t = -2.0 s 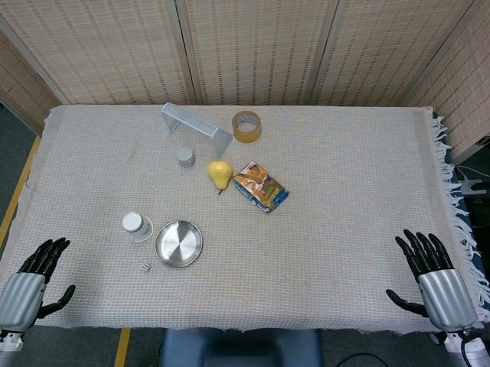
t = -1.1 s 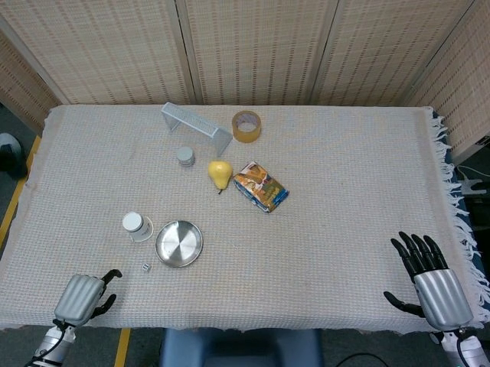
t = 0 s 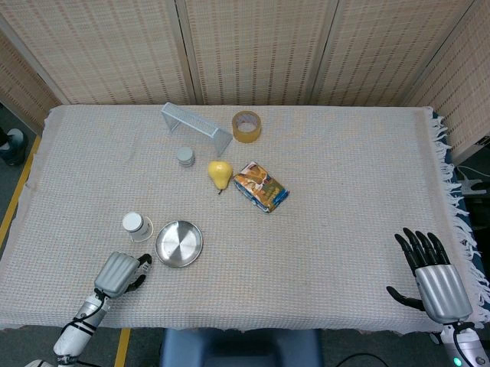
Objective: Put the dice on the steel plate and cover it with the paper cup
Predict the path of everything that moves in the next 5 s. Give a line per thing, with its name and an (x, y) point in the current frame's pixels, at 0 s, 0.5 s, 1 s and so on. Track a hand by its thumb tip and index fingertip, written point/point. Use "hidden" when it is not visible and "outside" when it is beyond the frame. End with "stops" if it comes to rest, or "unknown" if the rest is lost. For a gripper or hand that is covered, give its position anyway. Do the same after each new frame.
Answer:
small white dice: (146, 268) (146, 268) (146, 268) (152, 261) (181, 244) stops
left robot hand: (144, 276)/(150, 262) (146, 274)/(151, 263) (147, 272)/(150, 263) (154, 268)/(156, 258) (182, 250)/(185, 239) (177, 248)/(183, 228) (156, 242)/(166, 214) (131, 236)/(138, 202) (136, 237)/(144, 210) (136, 236)/(142, 217) (138, 238)/(144, 219)

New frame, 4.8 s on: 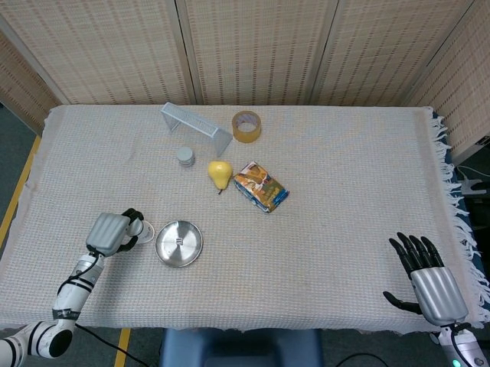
white paper cup: (140, 229) (145, 231) (165, 238) (180, 242) (172, 240) (173, 244) (175, 239) (173, 236) (175, 245) (169, 234) (173, 242)
left robot hand: (136, 237)/(142, 219) (142, 239)/(147, 219) (163, 247)/(170, 228) (178, 253)/(187, 233) (169, 249)/(178, 229) (170, 252)/(178, 232) (171, 247)/(180, 228) (169, 244)/(177, 225) (171, 253)/(180, 234) (166, 242)/(173, 223) (168, 250)/(178, 231)

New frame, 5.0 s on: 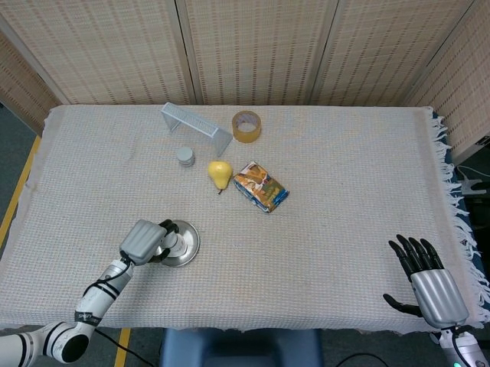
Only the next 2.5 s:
white paper cup: (173, 242) (172, 242) (149, 232) (132, 230) (127, 235) (128, 234)
left robot hand: (168, 250)/(178, 231) (169, 249)/(178, 230) (147, 241)/(154, 221) (130, 239)/(136, 217) (124, 245)/(131, 215) (121, 247)/(128, 209)

